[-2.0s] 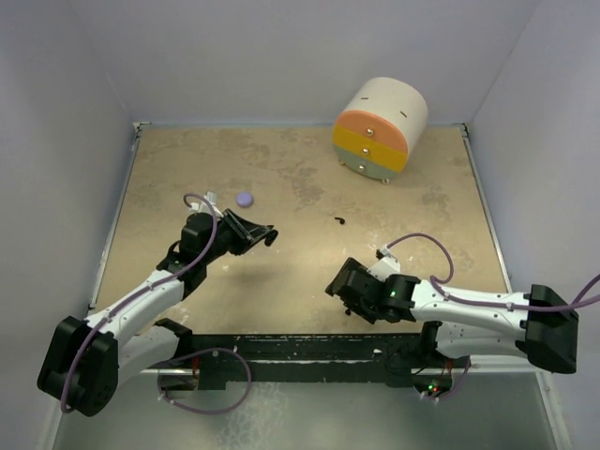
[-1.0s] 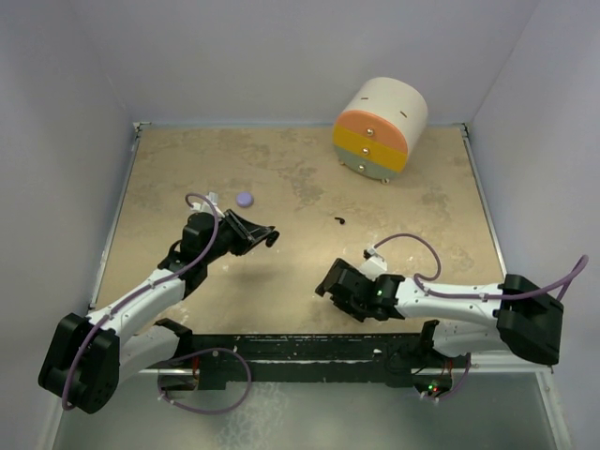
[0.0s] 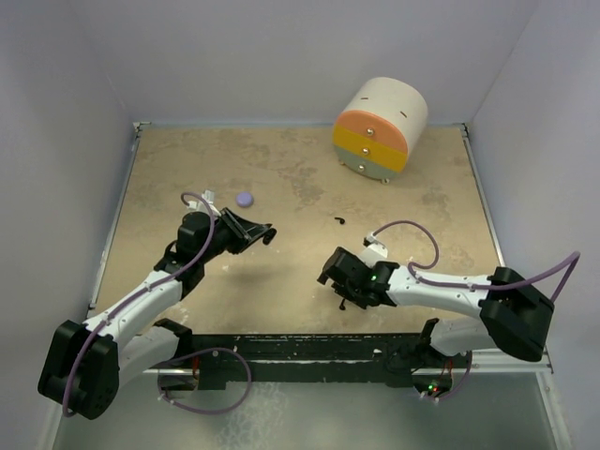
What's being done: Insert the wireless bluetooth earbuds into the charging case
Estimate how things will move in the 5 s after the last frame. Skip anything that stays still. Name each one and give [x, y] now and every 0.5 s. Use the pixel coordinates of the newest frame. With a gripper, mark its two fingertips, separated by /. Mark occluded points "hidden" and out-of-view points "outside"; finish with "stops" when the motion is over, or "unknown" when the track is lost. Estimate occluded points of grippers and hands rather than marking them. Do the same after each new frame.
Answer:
robot's right gripper: [323, 277]/[351, 293] [314, 287]/[343, 301] [307, 289]/[334, 304] [321, 290]/[349, 307] [321, 294]/[350, 311] [323, 304]/[350, 318] [324, 306]/[349, 318] [327, 308]/[345, 317] [328, 308]/[343, 317] [327, 307]/[338, 315] [324, 297]/[337, 308]

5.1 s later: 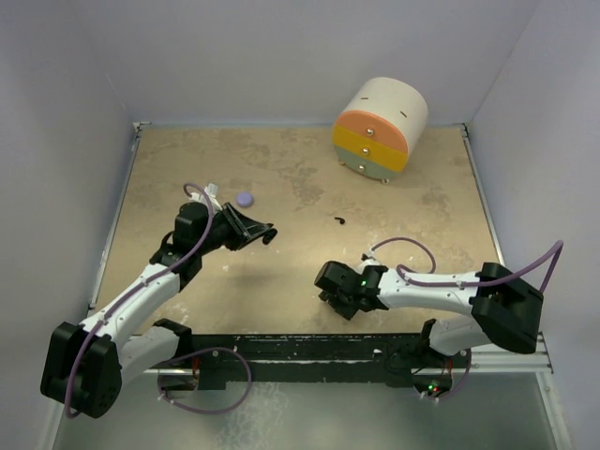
black charging case: [269, 235] [268, 235] [266, 236] [264, 238] [264, 240] [264, 240] [264, 240] [264, 240] [264, 241] [261, 238] [254, 230]
robot's left gripper: [265, 230]/[267, 227] [263, 228]/[266, 225] [259, 230]/[262, 227] [259, 233]/[262, 230] [259, 235]/[262, 232] [259, 235]/[262, 232] [259, 235]/[262, 232] [259, 235]/[262, 232] [259, 235]/[262, 232] [255, 234]/[258, 231] [246, 227]/[249, 224]
robot's right gripper: [324, 297]/[337, 308] [332, 279]/[345, 289] [333, 268]/[348, 276] [319, 285]/[336, 291] [319, 289]/[336, 294] [319, 290]/[336, 295] [326, 294]/[344, 300] [331, 297]/[343, 301] [335, 299]/[339, 300] [319, 271]/[323, 272] [311, 235]/[315, 236]

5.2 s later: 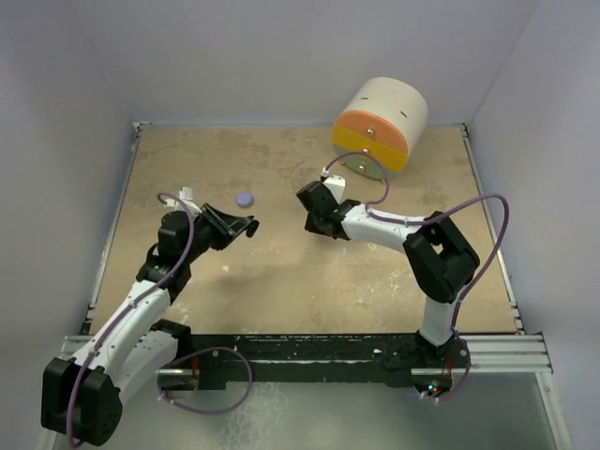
black charging case: [252, 228] [253, 226] [253, 224] [254, 221] [255, 214] [253, 218] [253, 220] [252, 224] [250, 227] [248, 227] [244, 225]
robot's left gripper: [246, 223]/[249, 220] [248, 219]/[250, 215] [248, 219]/[250, 215] [248, 217]/[250, 214] [248, 210]/[250, 207] [247, 214]/[248, 210] [246, 216]/[248, 213] [246, 220]/[247, 216] [243, 223]/[245, 219] [242, 223]/[244, 219] [237, 220]/[239, 217]
robot's right gripper: [312, 224]/[316, 225] [308, 213]/[312, 213] [307, 212]/[310, 212] [306, 210]/[310, 211] [302, 207]/[305, 208] [305, 220]/[309, 221] [295, 221]/[303, 223] [287, 206]/[306, 209] [296, 216]/[318, 217] [284, 222]/[305, 221] [264, 234]/[285, 233]

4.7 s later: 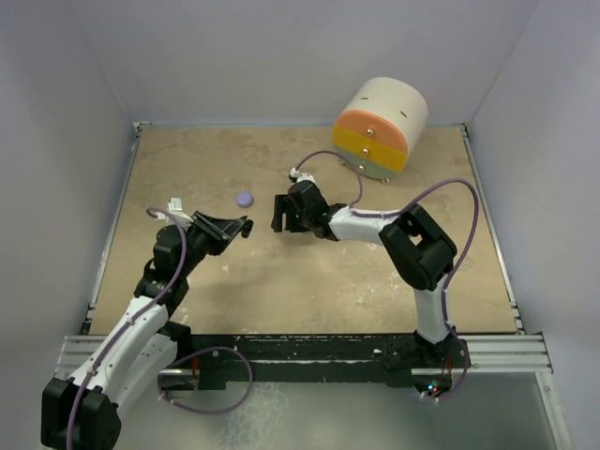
black charging case: [247, 228] [244, 225] [244, 226] [244, 227] [244, 226] [244, 226] [244, 225] [244, 225] [244, 225] [249, 223] [257, 218]
robot's right gripper: [272, 226]/[293, 224] [268, 226]/[290, 225] [287, 222]/[301, 218] [284, 219]/[297, 213] [283, 223]/[296, 215] [285, 225]/[296, 218] [284, 229]/[294, 222] [284, 227]/[293, 222] [287, 225]/[292, 222] [288, 224]/[291, 222] [292, 184]/[296, 182]

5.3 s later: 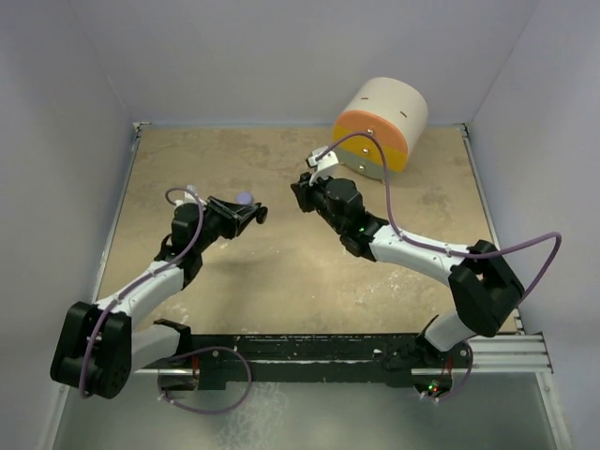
black charging case: [262, 215] [280, 204] [284, 203] [287, 205] [290, 208] stops
robot's left gripper: [255, 211]/[256, 206] [274, 201]/[275, 196] [279, 200]/[280, 195] [282, 202]/[283, 197] [285, 204]/[285, 200] [287, 203]/[288, 198] stops
robot's right gripper: [292, 184]/[296, 182] [283, 188]/[287, 185] [290, 197]/[293, 194] [289, 193]/[293, 190] [288, 194]/[291, 191] [289, 198]/[292, 195] stops

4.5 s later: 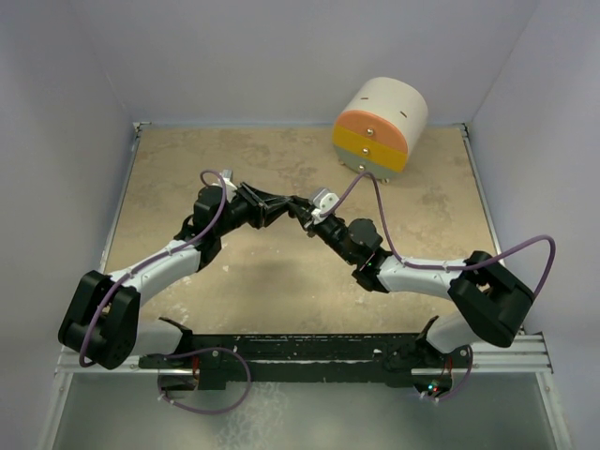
black charging case: [292, 207] [292, 207] [293, 207] [295, 207] [295, 211] [293, 219] [291, 225] stops
robot's left gripper: [289, 204]/[290, 199] [290, 204]/[290, 199] [289, 204]/[290, 199] [290, 204]/[291, 199] [292, 201]/[293, 197] [287, 215]/[288, 211] [285, 220]/[286, 216] stops
robot's right gripper: [289, 201]/[292, 198] [290, 201]/[293, 197] [291, 202]/[294, 199] [287, 211]/[295, 203] [302, 197]/[331, 184] [320, 216]/[348, 218] [329, 225]/[356, 229] [330, 219]/[350, 222] [327, 219]/[347, 222] [321, 222]/[341, 224] [316, 223]/[336, 224]

